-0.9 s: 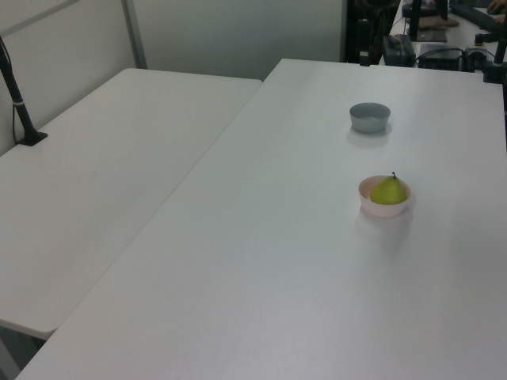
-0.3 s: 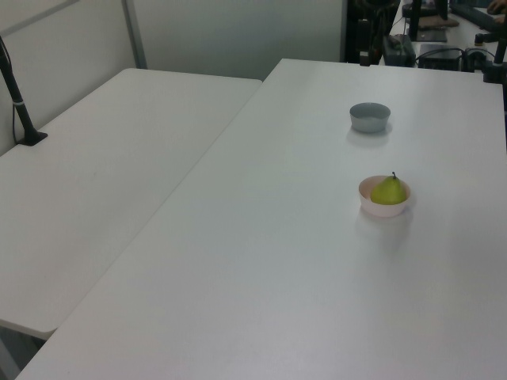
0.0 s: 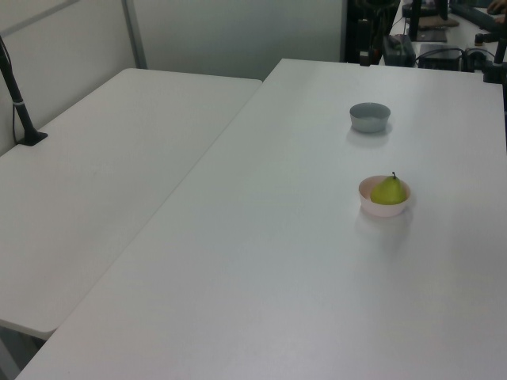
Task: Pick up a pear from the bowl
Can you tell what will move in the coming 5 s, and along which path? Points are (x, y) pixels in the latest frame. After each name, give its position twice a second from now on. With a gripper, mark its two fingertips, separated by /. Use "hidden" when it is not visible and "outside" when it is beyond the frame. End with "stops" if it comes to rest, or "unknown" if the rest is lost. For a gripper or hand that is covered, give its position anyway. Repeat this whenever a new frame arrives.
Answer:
black robot gripper: (364, 65)/(367, 52) (364, 65)/(367, 52) (364, 65)/(367, 52) (364, 65)/(367, 52) (365, 64)/(367, 51) (374, 63)/(376, 50) (395, 70)/(391, 56) (415, 103)/(406, 85) (405, 157)/(397, 137) (397, 195)/(390, 174) (393, 197)/(388, 180)

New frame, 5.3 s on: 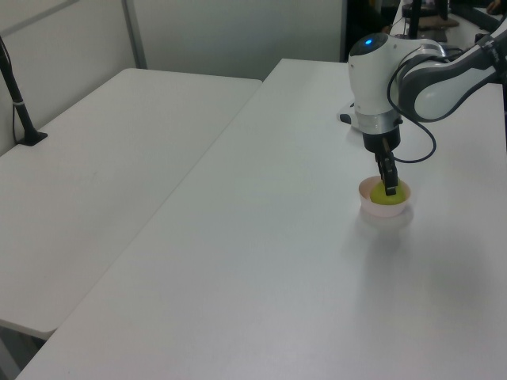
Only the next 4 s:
green pear: (388, 192) (386, 189) (374, 165) (341, 145) (312, 149) (307, 159) stops
black robot gripper: (391, 194)/(387, 182) (387, 188)/(385, 176) (375, 164)/(373, 153) (342, 142)/(343, 132) (311, 146)/(314, 137) (305, 152)/(310, 140) (312, 122)/(319, 106) (340, 81)/(344, 67) (352, 70)/(355, 58)

